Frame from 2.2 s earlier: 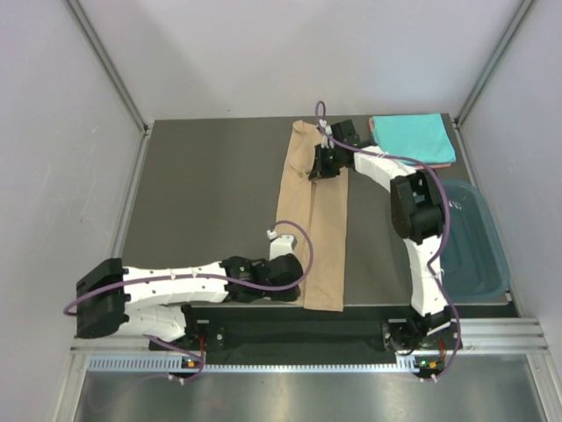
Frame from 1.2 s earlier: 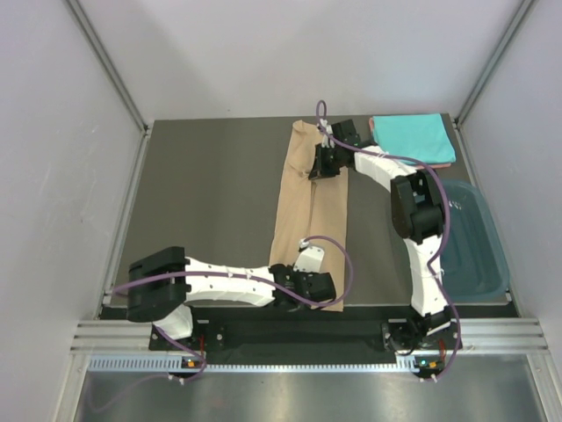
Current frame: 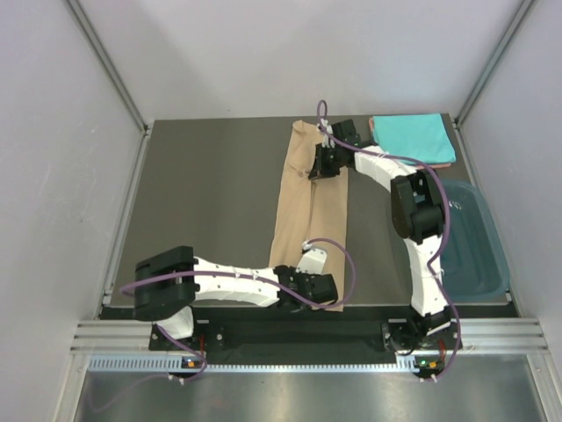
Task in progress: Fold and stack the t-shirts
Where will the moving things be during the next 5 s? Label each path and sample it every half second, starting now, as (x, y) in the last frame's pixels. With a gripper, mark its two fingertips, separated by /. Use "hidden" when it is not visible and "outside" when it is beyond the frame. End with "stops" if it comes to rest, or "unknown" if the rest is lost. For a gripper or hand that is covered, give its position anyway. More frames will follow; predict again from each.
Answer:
robot's left gripper: (300, 295)/(300, 295) (304, 293)/(304, 293) (299, 294)/(302, 295) (297, 293)/(302, 294) (298, 293)/(301, 294) (298, 292)/(298, 292) (300, 297)/(300, 297) (297, 301)/(297, 301) (296, 302)/(300, 304) (261, 253)/(272, 253) (253, 284)/(266, 284)
robot's right gripper: (310, 178)/(310, 178) (312, 177)/(312, 177) (312, 177)/(312, 177) (312, 176)/(312, 176) (312, 176)/(312, 176) (312, 176)/(312, 176) (315, 177)/(315, 177) (315, 179)/(315, 179) (315, 182)/(318, 182) (332, 169)/(342, 171) (331, 155)/(344, 158)

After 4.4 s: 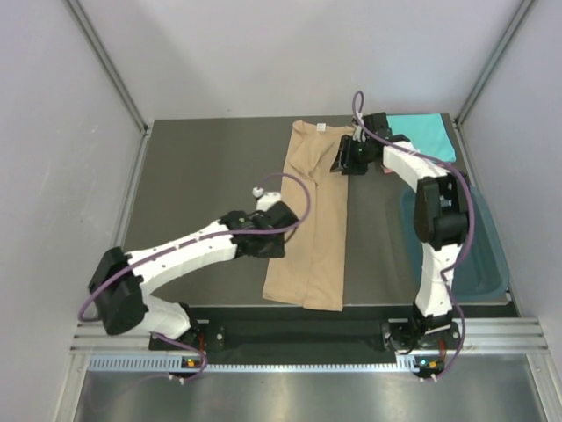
robot's left gripper: (269, 253)/(280, 253) (253, 282)/(266, 283) (258, 286)/(268, 286) (264, 287)/(264, 287) (264, 289)/(266, 289) (257, 286)/(271, 285) (256, 282)/(271, 282) (259, 288)/(272, 288) (263, 288)/(272, 288) (266, 291)/(266, 291) (263, 292)/(277, 290)
robot's right gripper: (330, 172)/(340, 174) (330, 156)/(344, 159) (340, 150)/(352, 154) (341, 147)/(343, 148) (341, 142)/(342, 142) (342, 139)/(350, 143) (346, 160)/(359, 164) (335, 280)/(349, 283) (332, 294)/(342, 296) (343, 300)/(343, 300) (345, 301)/(345, 301)

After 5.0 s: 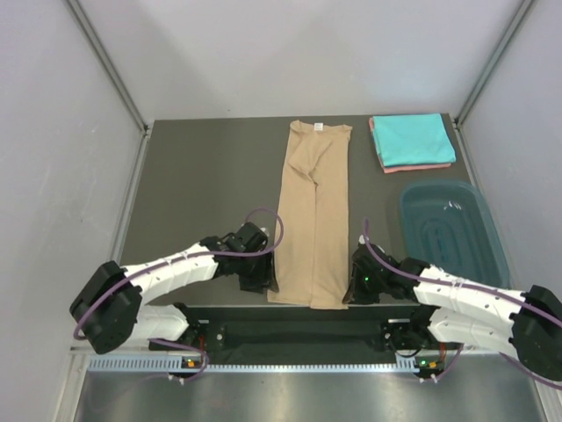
tan t-shirt: (313, 218) (313, 218) (313, 218) (314, 218) (314, 220) (314, 217) (314, 202) (315, 192) (315, 184) stops
robot's left gripper: (264, 292)/(277, 290) (265, 299)/(273, 298) (270, 300)/(270, 300) (273, 299)/(273, 299) (272, 303)/(272, 303) (277, 293)/(277, 293) (282, 257)/(282, 257) (281, 212)/(281, 212) (278, 195)/(278, 195) (281, 187)/(281, 187) (281, 185)/(281, 185)
robot's right gripper: (345, 301)/(345, 301) (344, 300)/(344, 300) (344, 304)/(348, 305) (347, 305)/(347, 305) (350, 307)/(350, 307) (345, 297)/(345, 297) (344, 257)/(344, 257) (347, 220)/(347, 220) (347, 199)/(347, 199) (349, 191)/(349, 191) (349, 188)/(349, 188)

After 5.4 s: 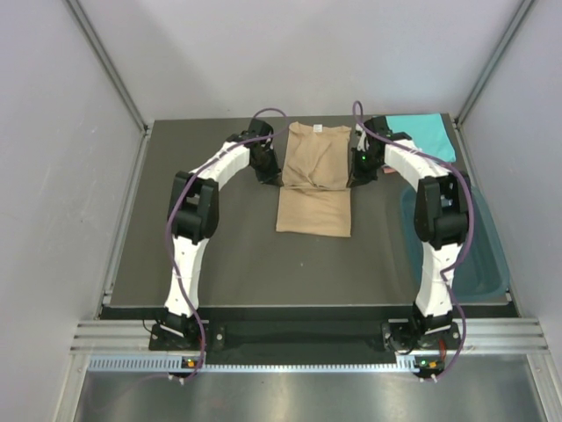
robot's left gripper: (281, 185)/(281, 185) (277, 177)/(282, 175) (290, 188)/(292, 188) (288, 178)/(290, 177) (283, 179)/(286, 178) (282, 179)/(286, 178) (285, 179)/(285, 179) (283, 177)/(283, 177) (278, 177)/(284, 175) (277, 185)/(283, 184) (281, 223)/(285, 222)
robot's right gripper: (349, 186)/(349, 186) (344, 177)/(352, 179) (343, 187)/(346, 188) (344, 192)/(346, 193) (346, 188)/(351, 189) (347, 180)/(352, 181) (347, 181)/(347, 181) (352, 182)/(352, 182) (350, 178)/(357, 179) (352, 189)/(354, 190) (348, 226)/(350, 226)

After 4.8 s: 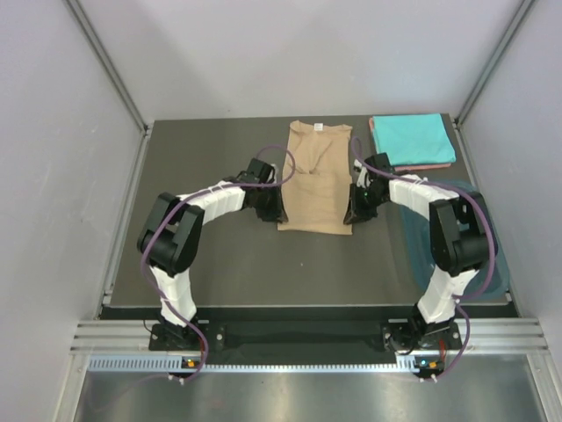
tan t-shirt: (317, 180) (317, 180) (317, 180) (317, 180) (317, 180) (317, 180) (317, 180) (319, 184) (329, 200) stops
robot's left gripper: (282, 220)/(287, 219) (278, 221)/(282, 220) (296, 223)/(300, 222) (293, 232)/(297, 231) (268, 224)/(277, 221) (271, 229)/(279, 226) (274, 229)/(280, 227) (274, 240)/(274, 240) (271, 261)/(278, 259) (283, 252)/(291, 249) (290, 250)/(295, 249)
robot's right gripper: (345, 222)/(347, 222) (348, 226)/(350, 226) (346, 226)/(348, 226) (347, 226)/(351, 226) (350, 233)/(359, 235) (347, 232)/(355, 235) (349, 233)/(353, 234) (355, 240)/(355, 240) (364, 259)/(364, 259) stops

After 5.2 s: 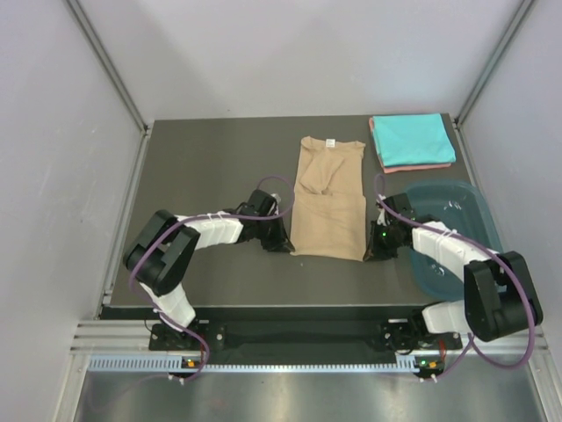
tan t-shirt: (329, 200) (322, 218) (318, 231) (317, 234) (318, 233) (318, 229) (317, 216) (316, 207) (316, 198) (315, 193) (315, 193)
robot's left gripper: (293, 250)/(293, 250) (284, 271)/(284, 271) (275, 291)/(277, 290) (276, 297)/(280, 295) (278, 296)/(278, 296) (282, 281)/(282, 281) (278, 239)/(278, 239) (281, 173)/(281, 173) (287, 160)/(287, 160) (289, 156)/(292, 155) (277, 153)/(283, 150)
robot's right gripper: (365, 259)/(365, 259) (363, 272)/(363, 272) (358, 294)/(358, 294) (359, 294)/(359, 294) (360, 293)/(360, 293) (362, 285)/(362, 285) (360, 253)/(360, 253) (354, 191)/(354, 191) (347, 169)/(347, 169) (348, 161)/(354, 163) (342, 165)/(359, 169)

